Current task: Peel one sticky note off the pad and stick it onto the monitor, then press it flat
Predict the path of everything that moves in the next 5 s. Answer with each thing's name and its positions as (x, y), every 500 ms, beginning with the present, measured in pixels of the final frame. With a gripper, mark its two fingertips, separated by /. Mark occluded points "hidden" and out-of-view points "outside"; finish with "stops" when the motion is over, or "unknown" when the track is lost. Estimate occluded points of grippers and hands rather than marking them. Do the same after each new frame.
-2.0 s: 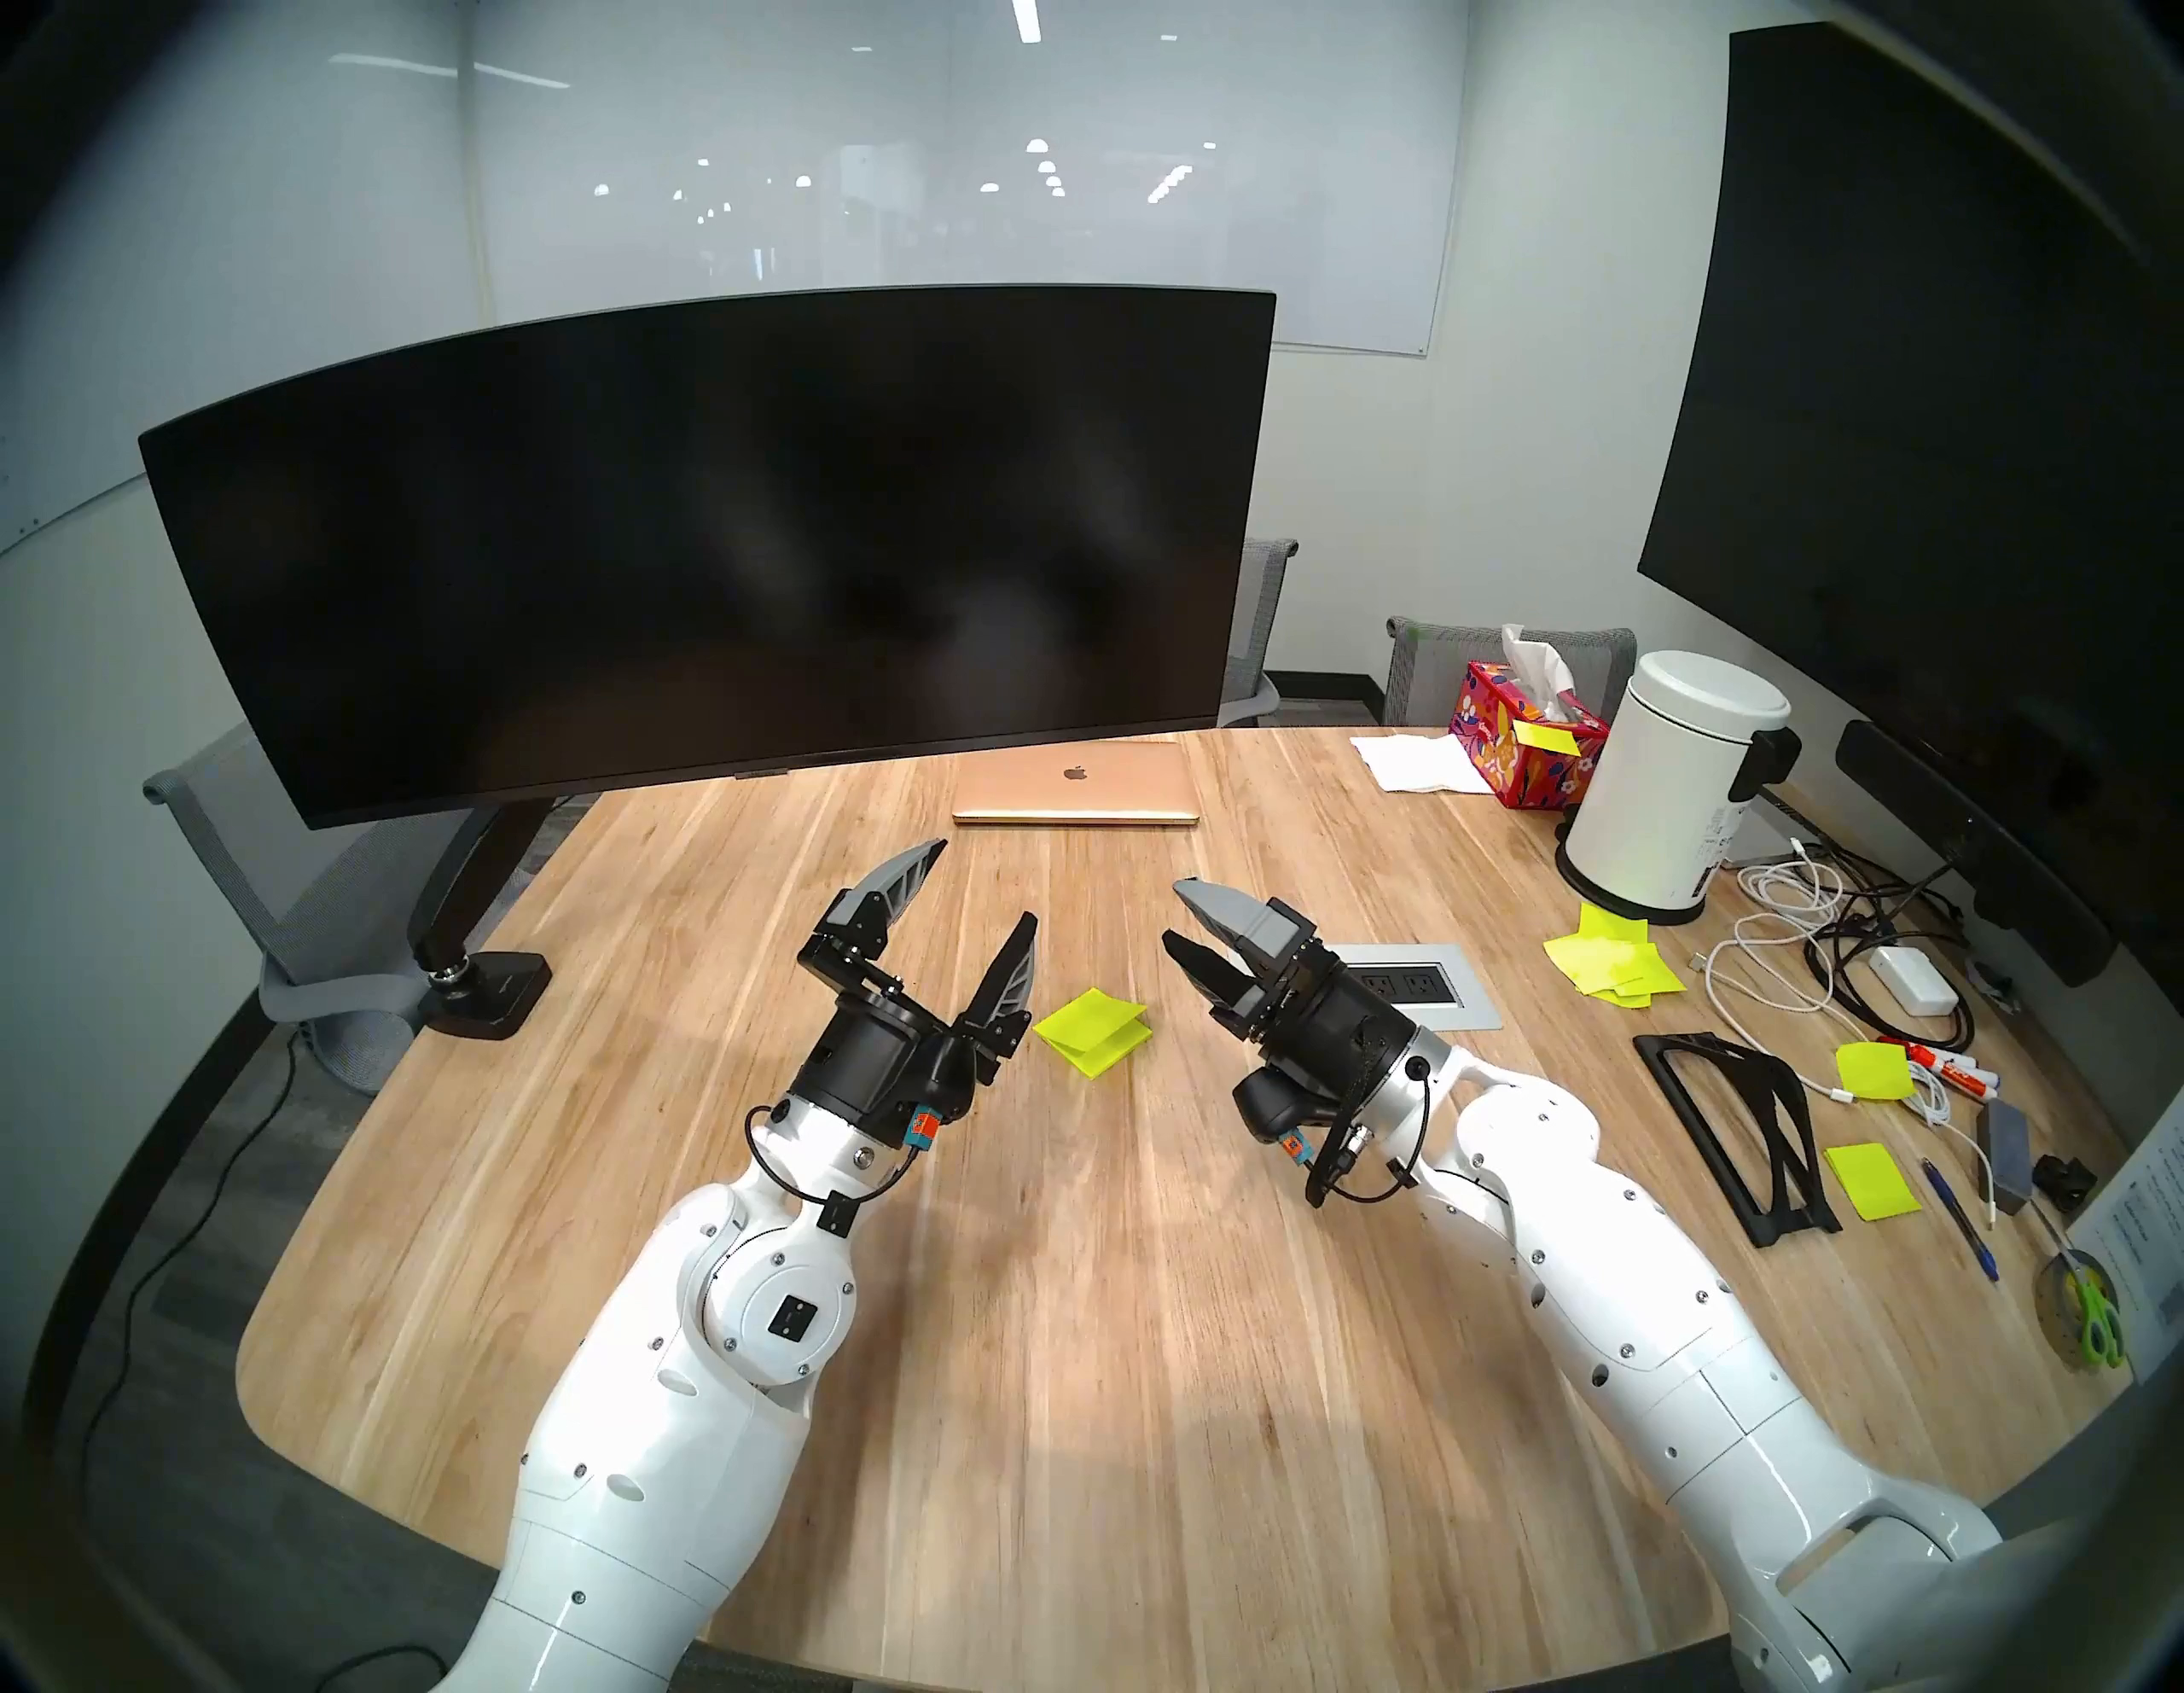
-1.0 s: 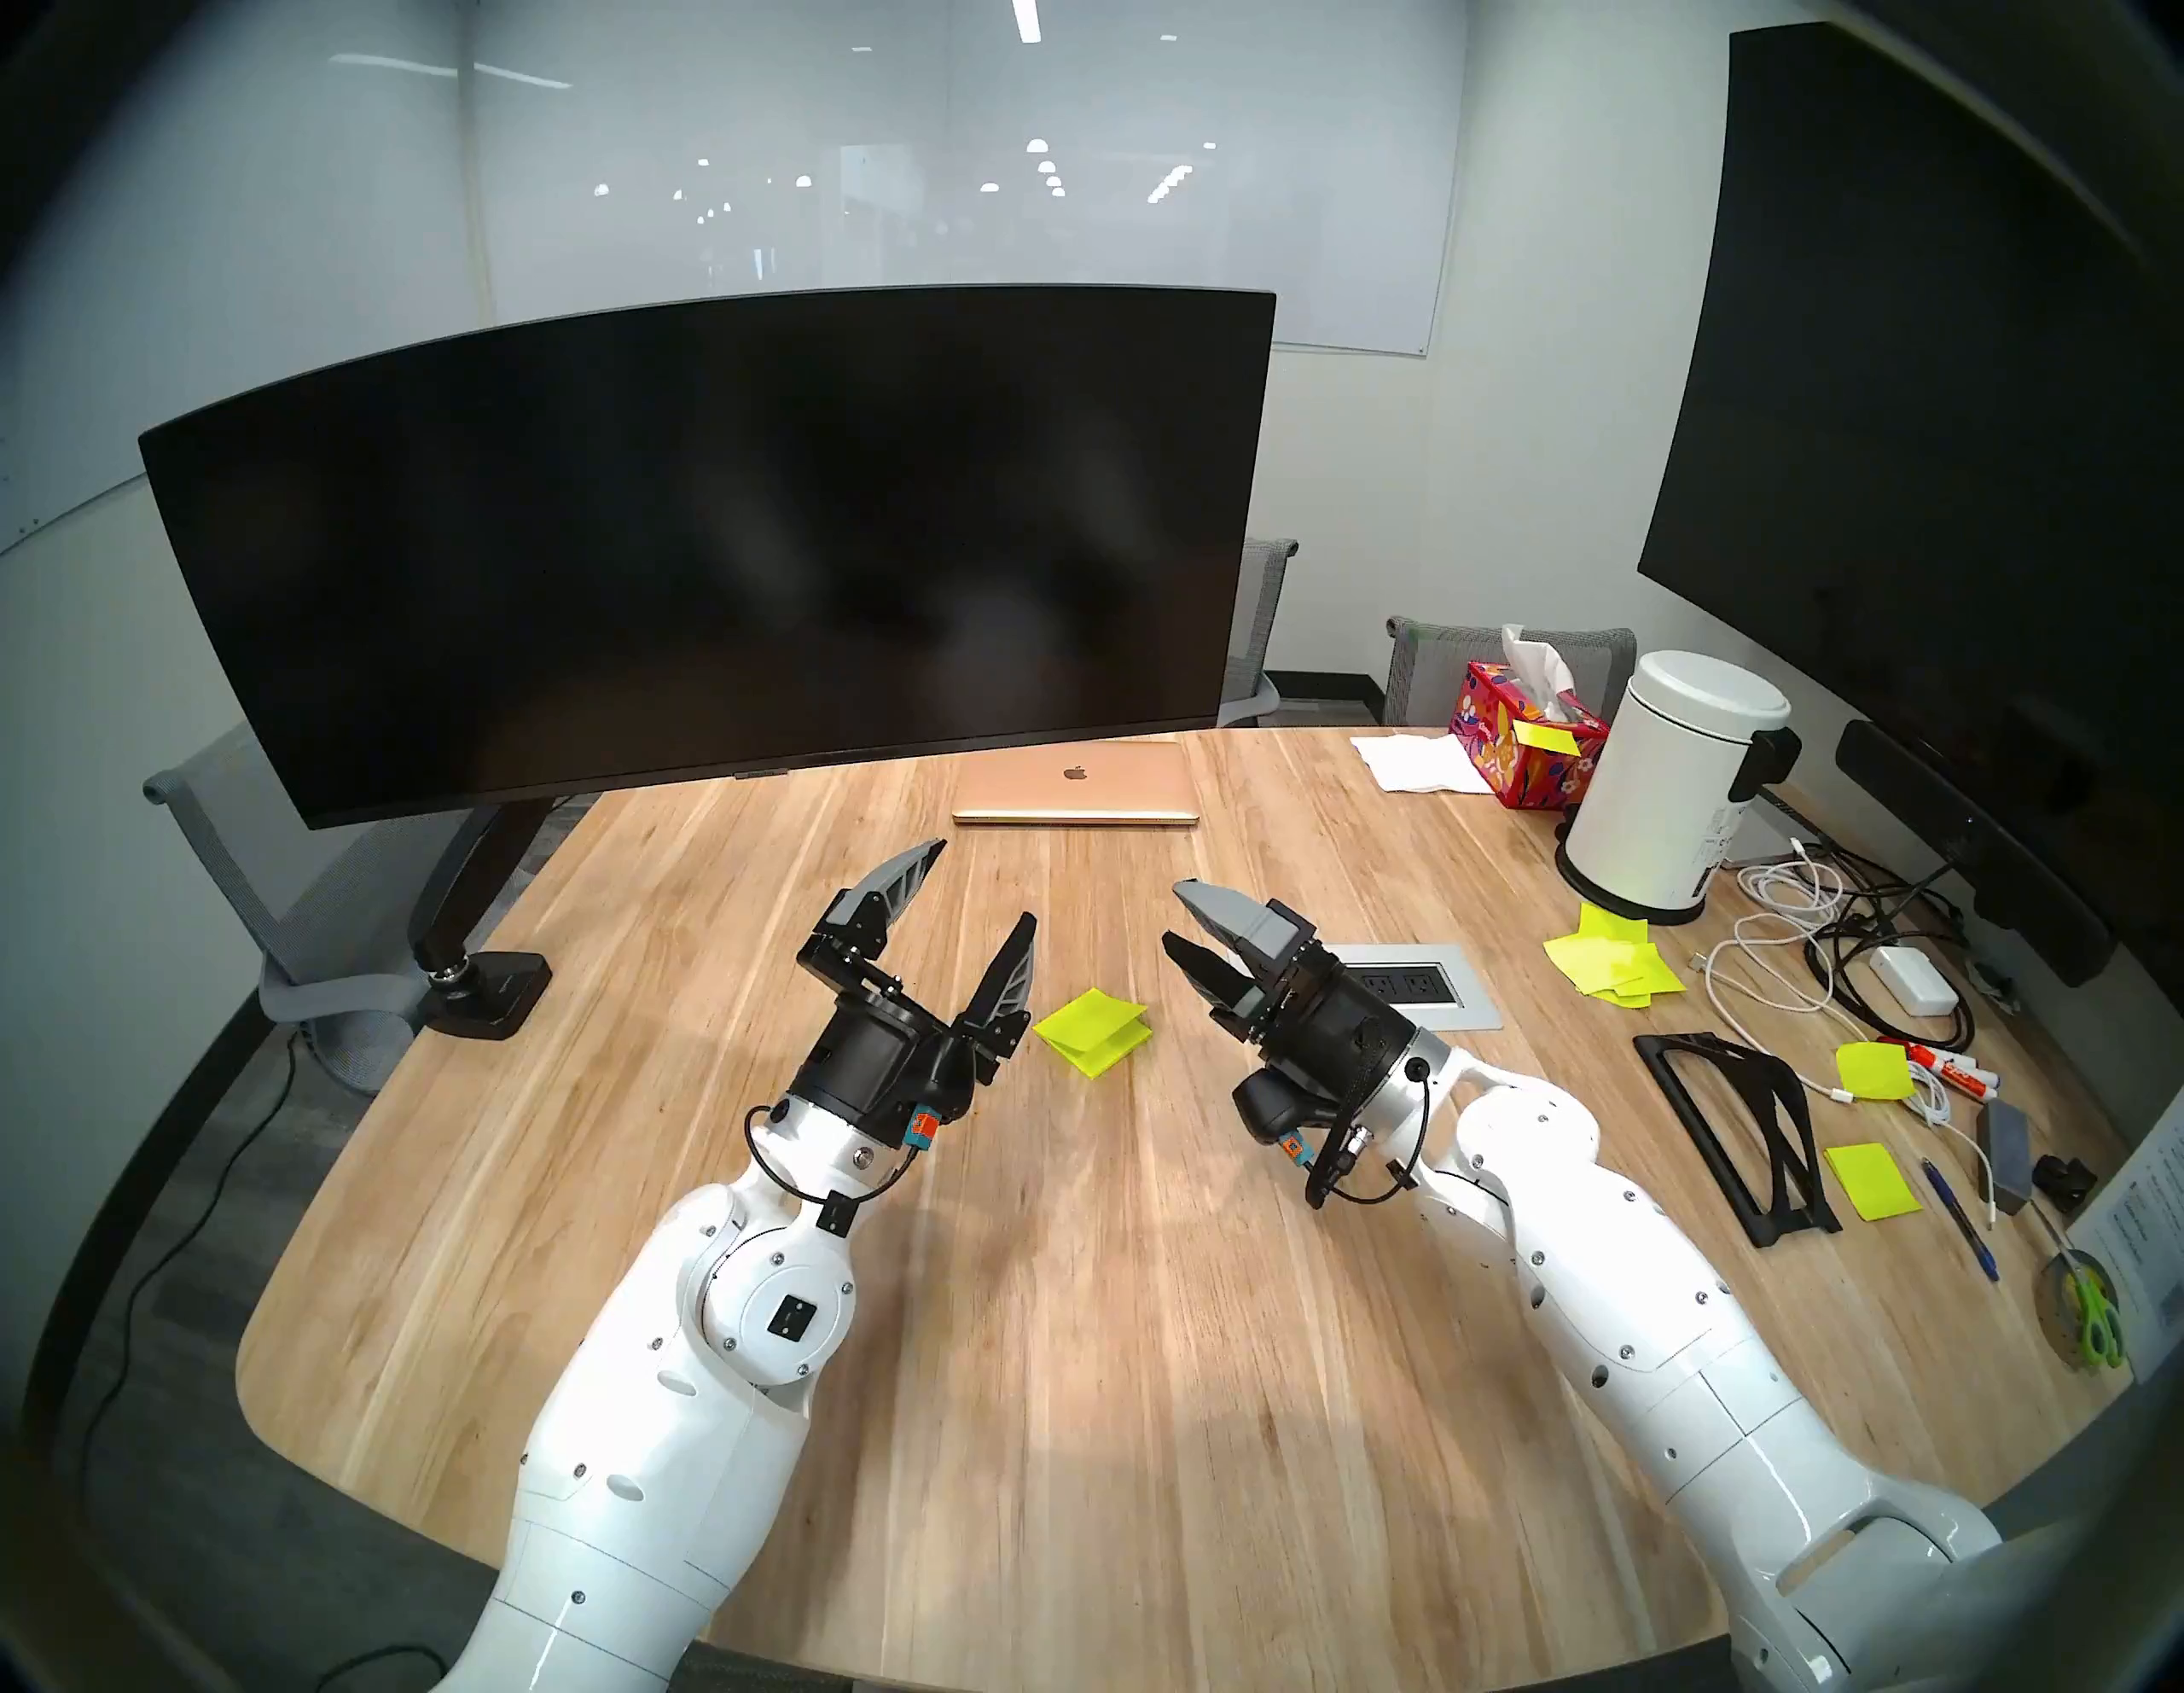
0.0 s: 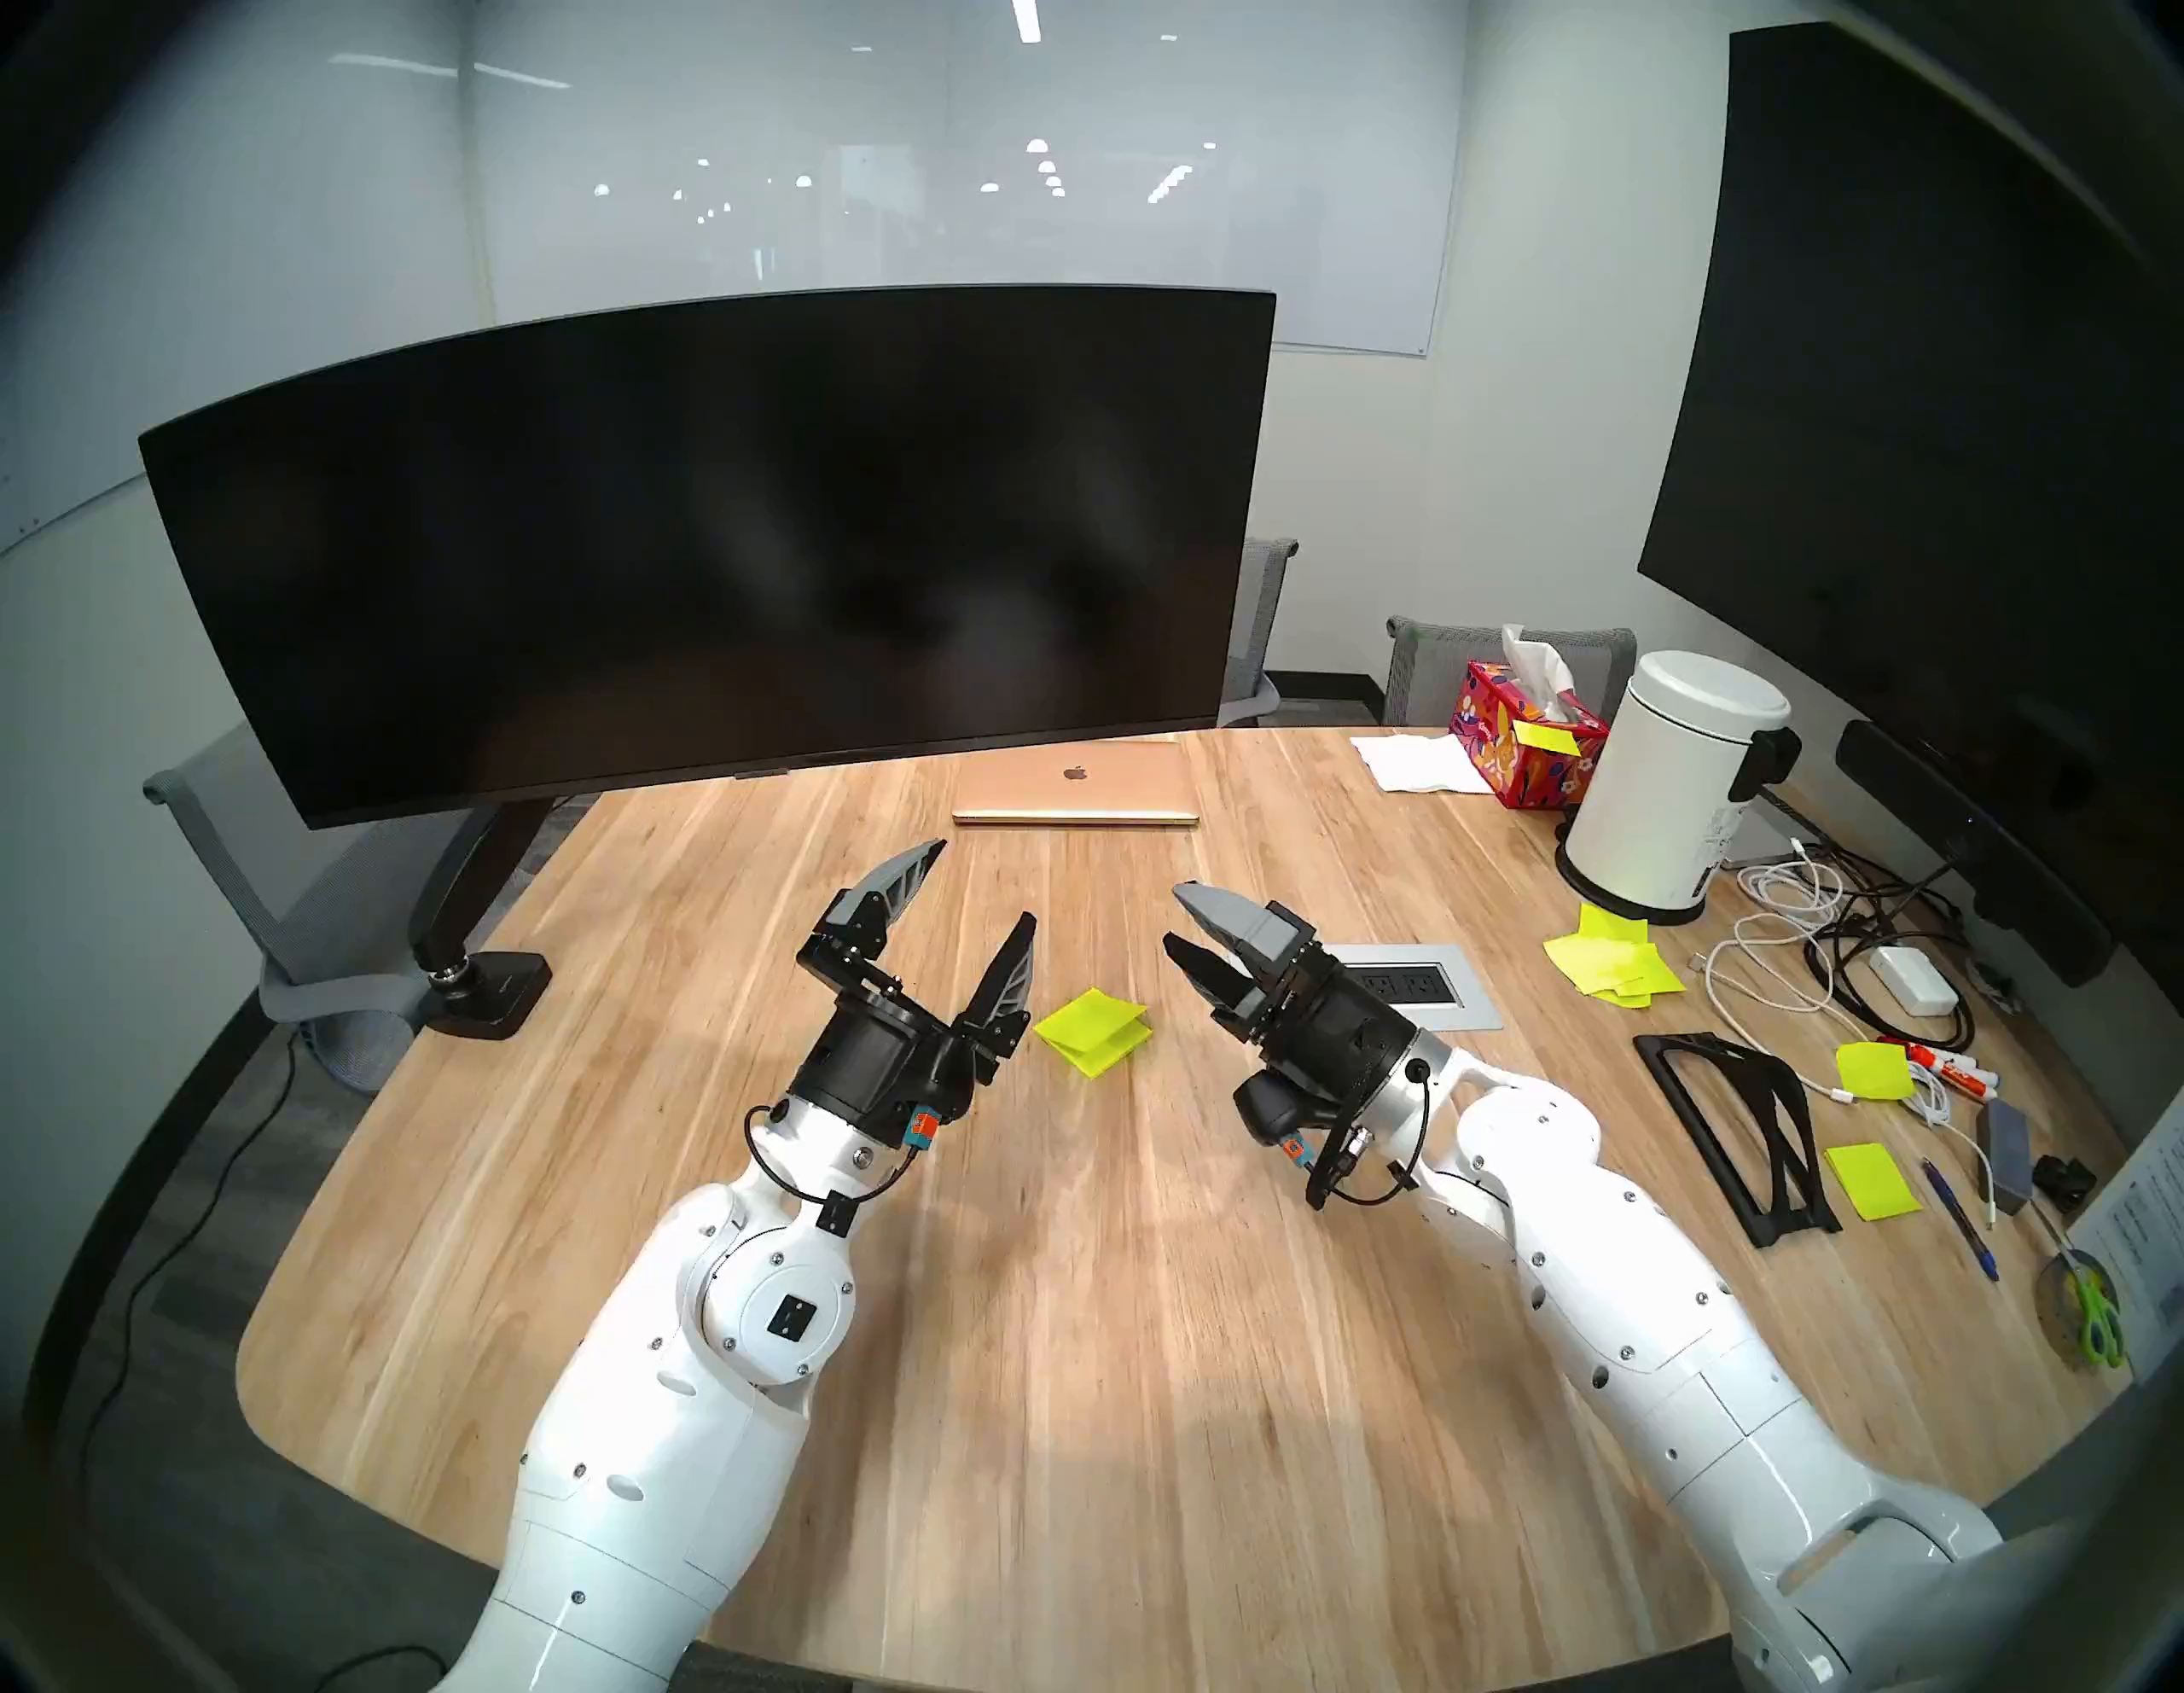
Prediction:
robot's right gripper: (1184, 888)/(1177, 936) (1175, 924)/(1181, 968) (1146, 941)/(1164, 986) (1167, 927)/(1183, 987) (1176, 944)/(1196, 1012) (1165, 954)/(1190, 1026) (1148, 963)/(1175, 1034) (1135, 954)/(1164, 1024) (1123, 979)/(1157, 1044) stops

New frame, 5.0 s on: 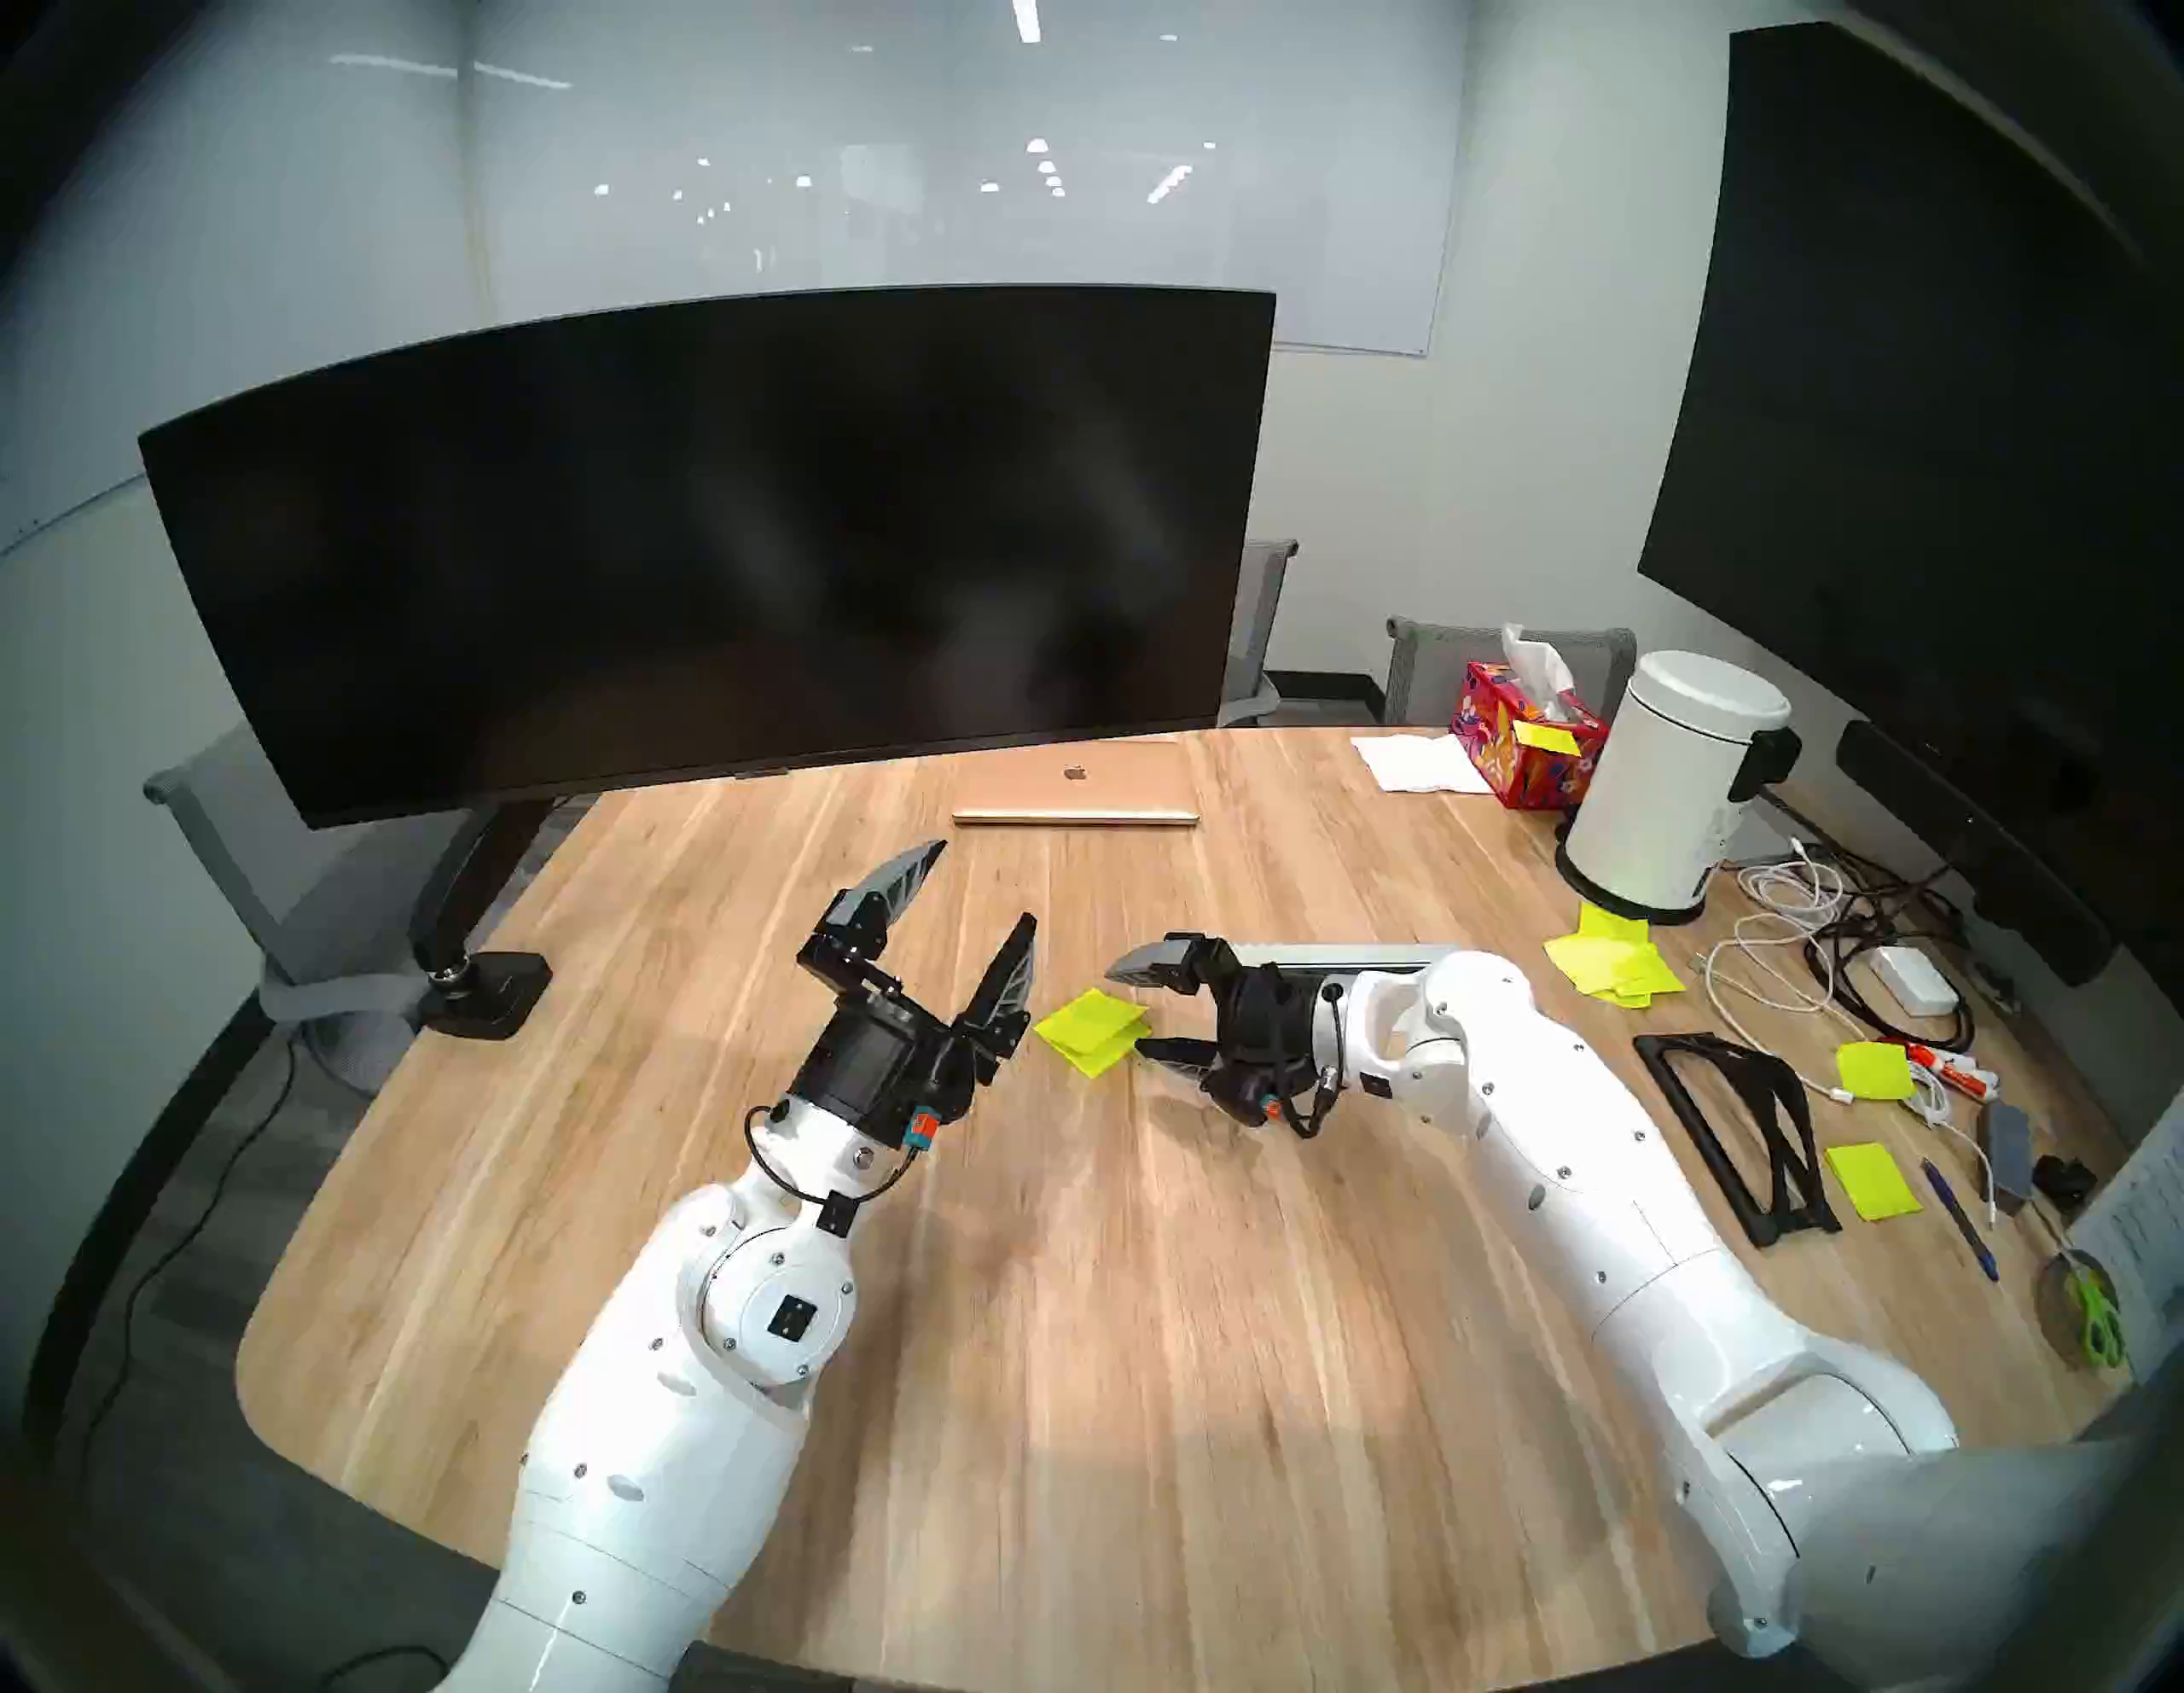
robot's right gripper: (1112, 975)/(1145, 1041) (1085, 982)/(1120, 1048) (1086, 989)/(1121, 1055) (1085, 971)/(1117, 1038) (1080, 978)/(1114, 1043) (1074, 969)/(1107, 1035) (1075, 953)/(1105, 1020) (1065, 957)/(1097, 1023) (1079, 983)/(1087, 1002) stops

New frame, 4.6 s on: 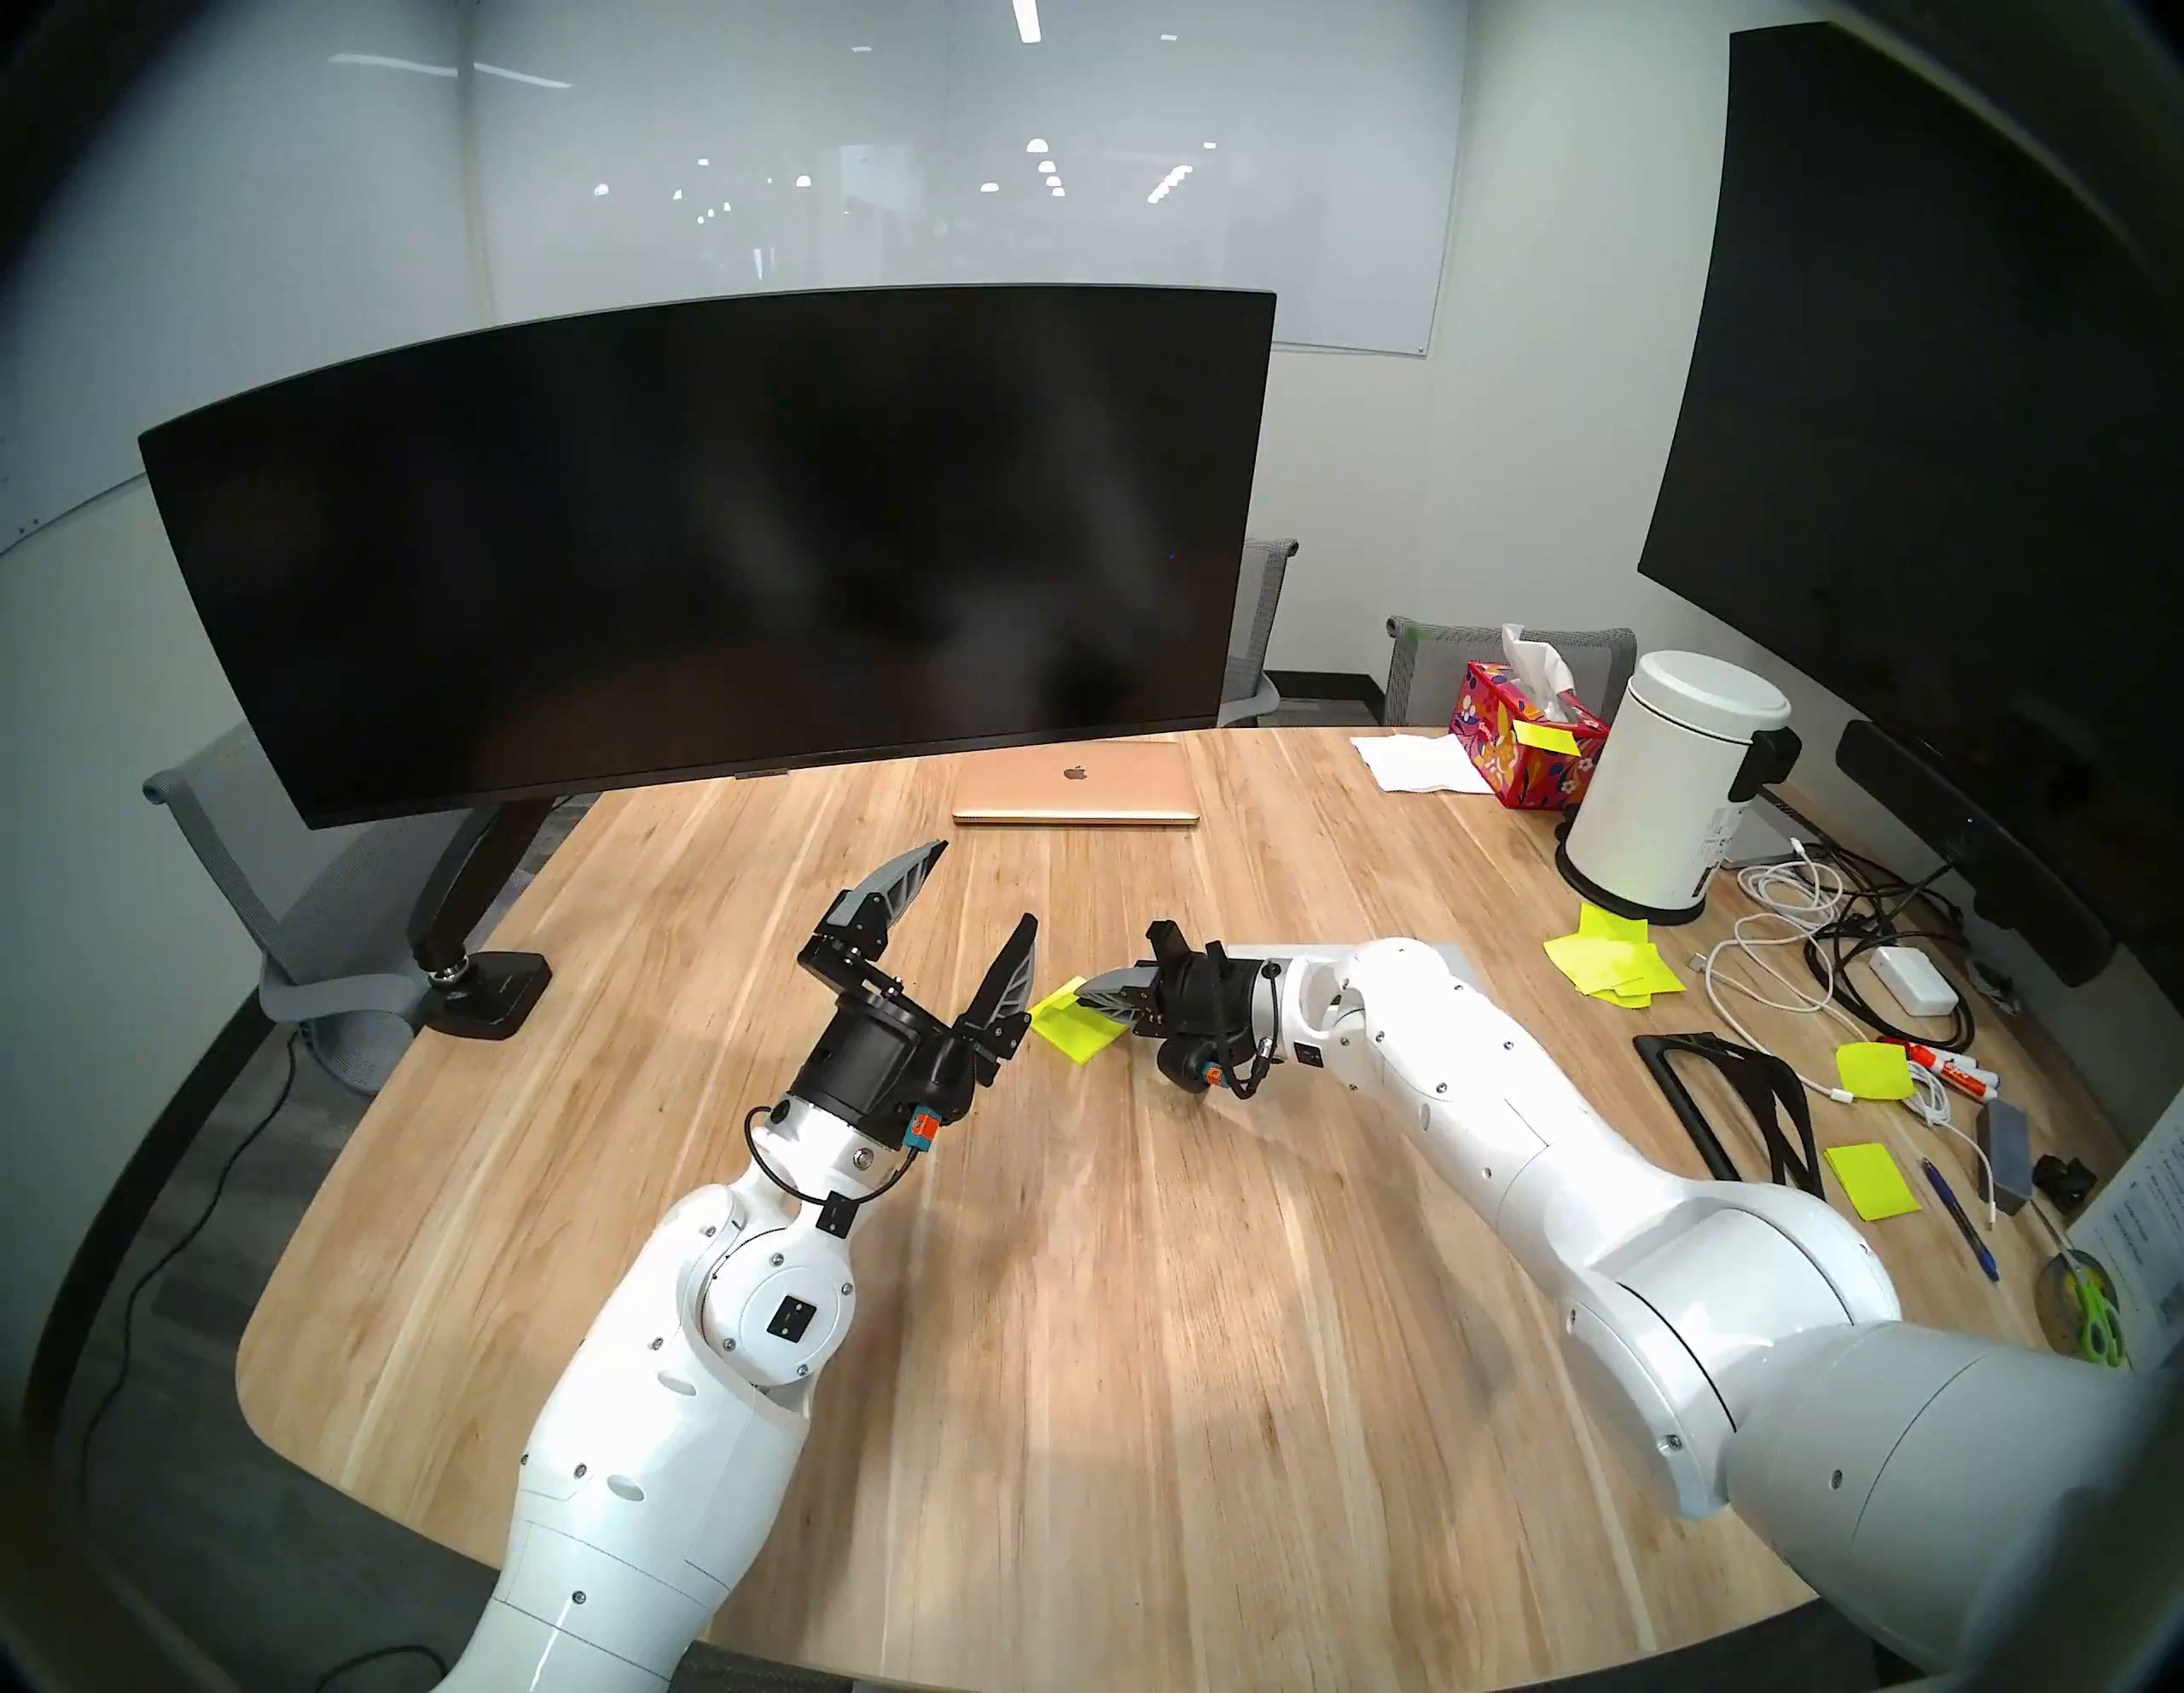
robot's left gripper: (939, 843)/(1021, 915) (950, 851)/(1025, 926) (1003, 915)/(1005, 917) (996, 976)/(998, 979) (988, 995)/(990, 999) (1003, 1017)/(1005, 1021) (1036, 1036)/(1037, 1039) (1038, 1043)/(1039, 1047) (1046, 1050)/(1047, 1053) (1063, 1061)/(1064, 1065) (1064, 1074)/(1065, 1077)

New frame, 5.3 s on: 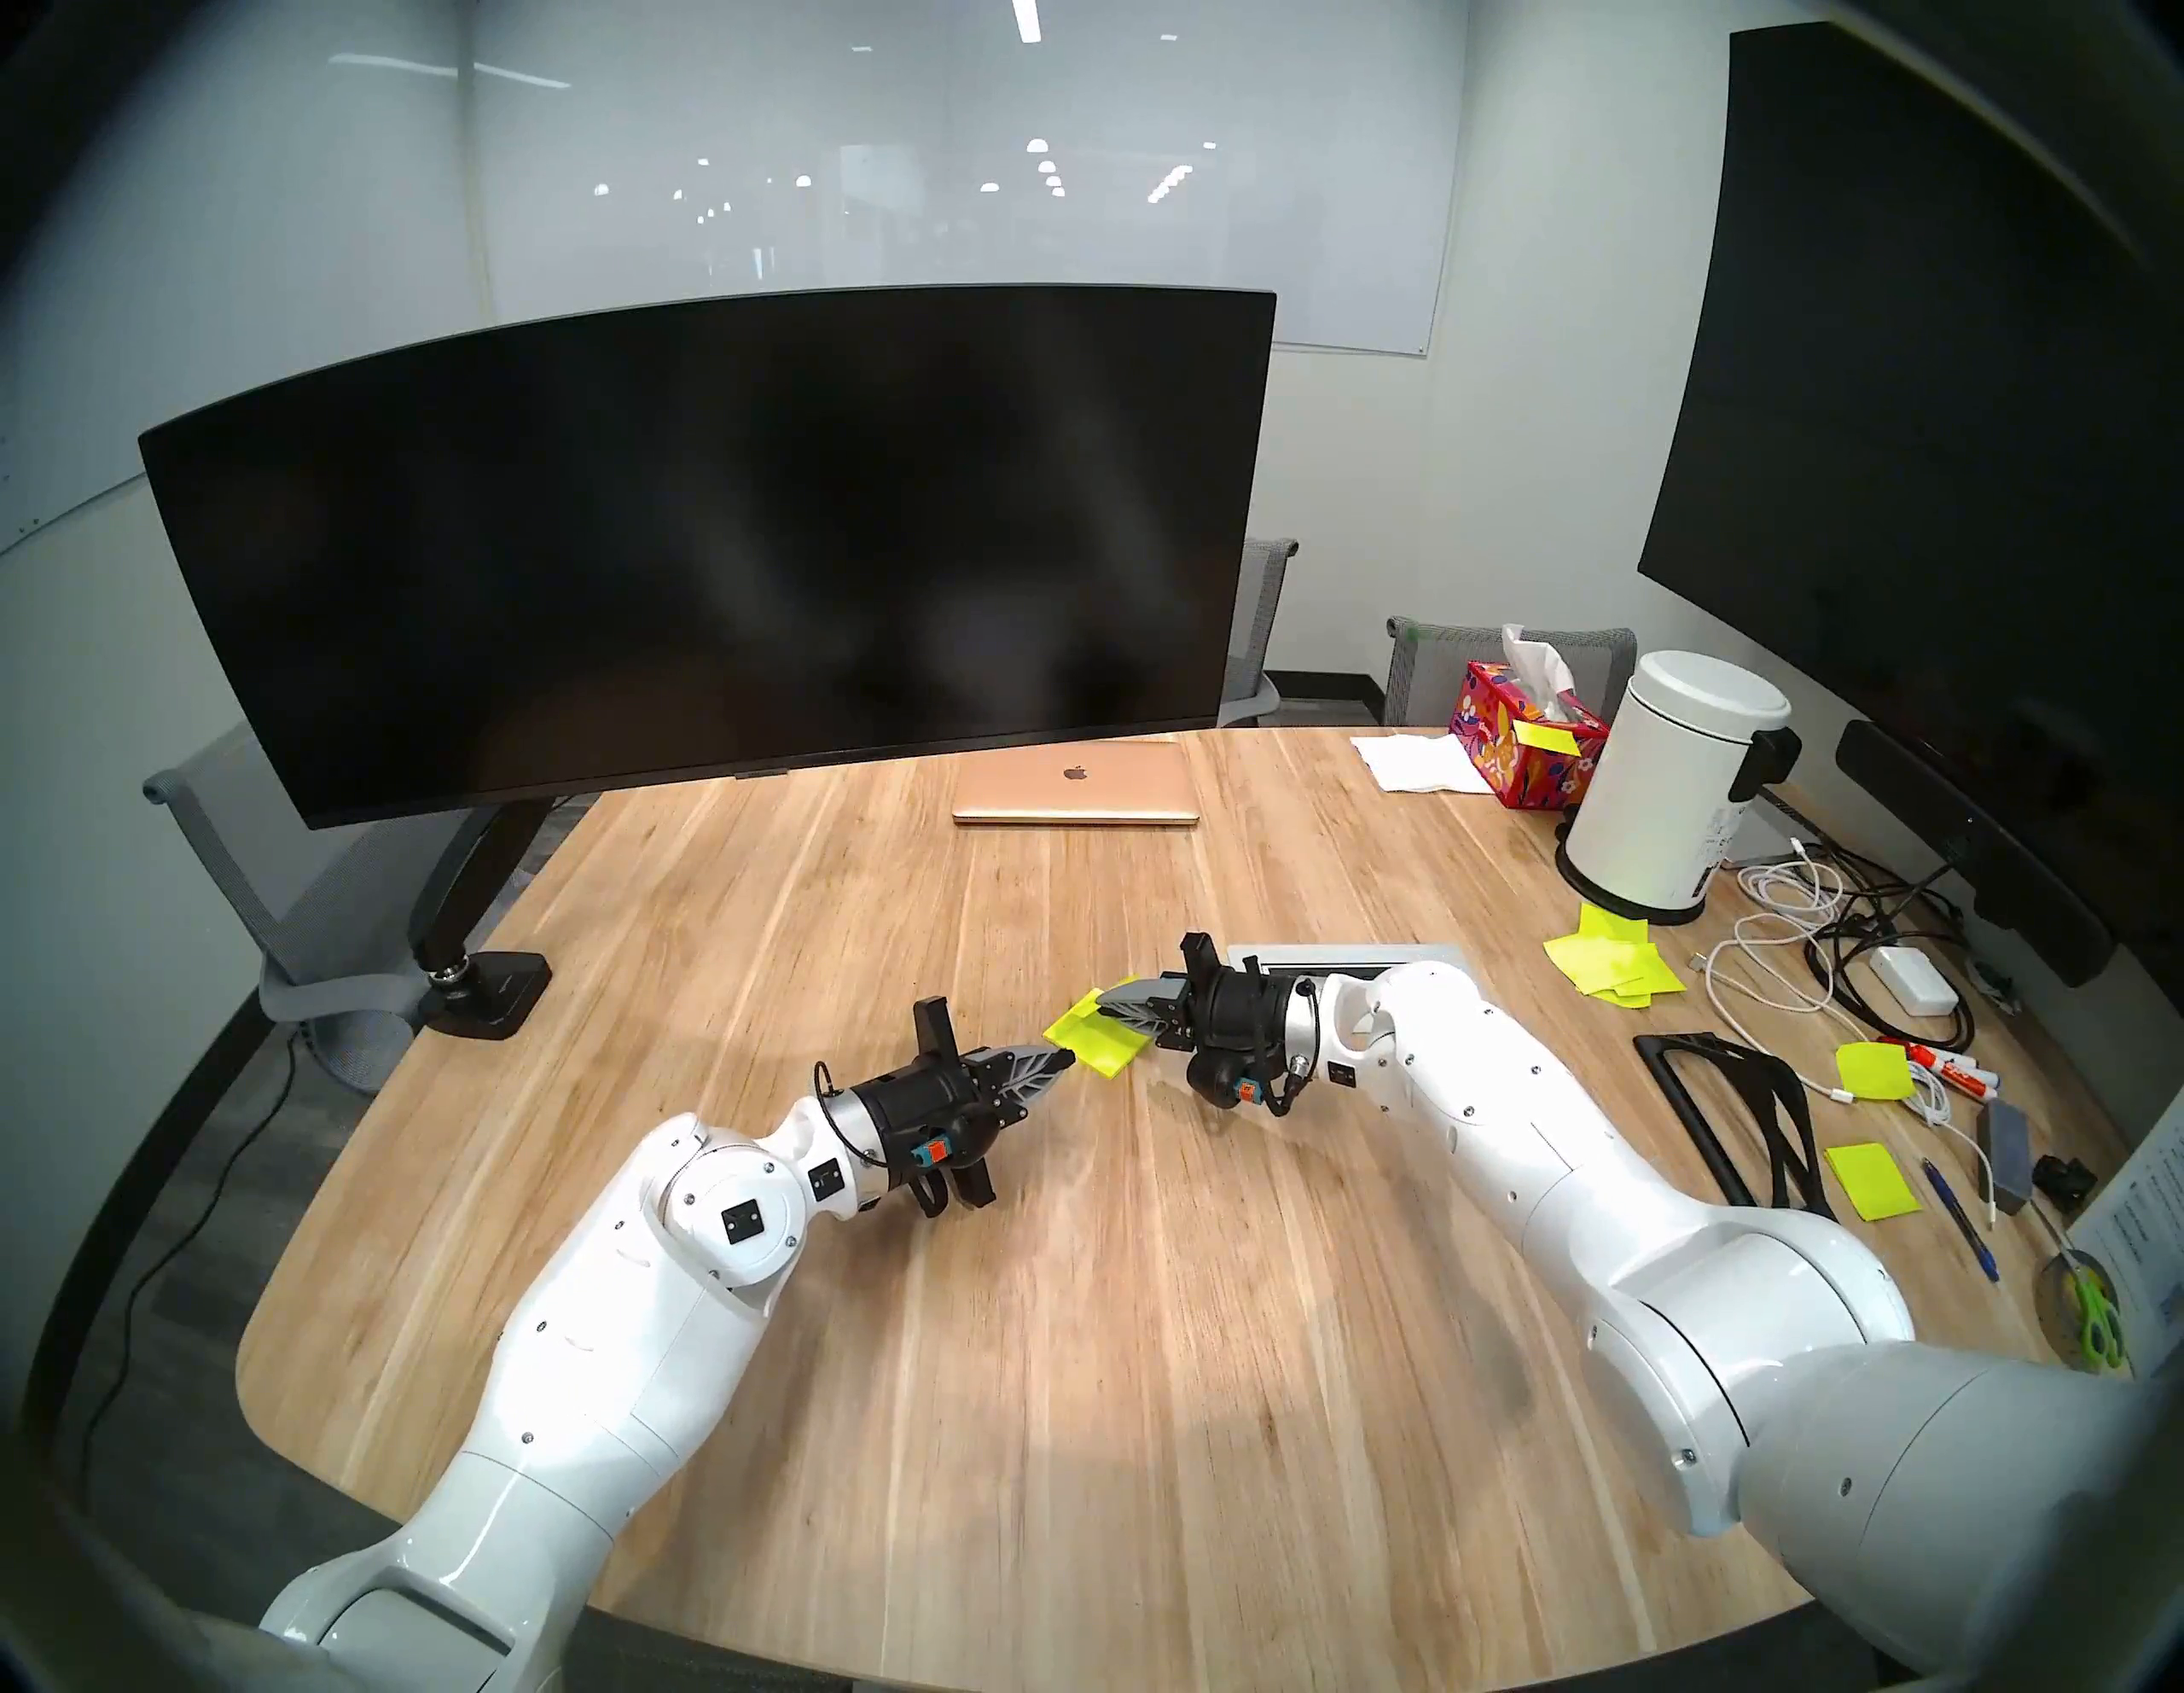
yellow sticky note: (1099, 1021) (1099, 1021) (1099, 1021) (1104, 1018) (1106, 1017) (1103, 1017) (1105, 1014) (1100, 1006) (1089, 993) (1089, 881) (1092, 860)
robot's right gripper: (1103, 1001)/(1105, 1004) (1105, 1001)/(1106, 1004) (1105, 998)/(1106, 1000) (1107, 994)/(1107, 997) (1111, 992)/(1112, 994) (1107, 989)/(1108, 991) (1110, 991)/(1111, 993) (1106, 972)/(1106, 975) (1115, 964)/(1116, 967) (1110, 900)/(1110, 903) (1117, 880)/(1117, 883)

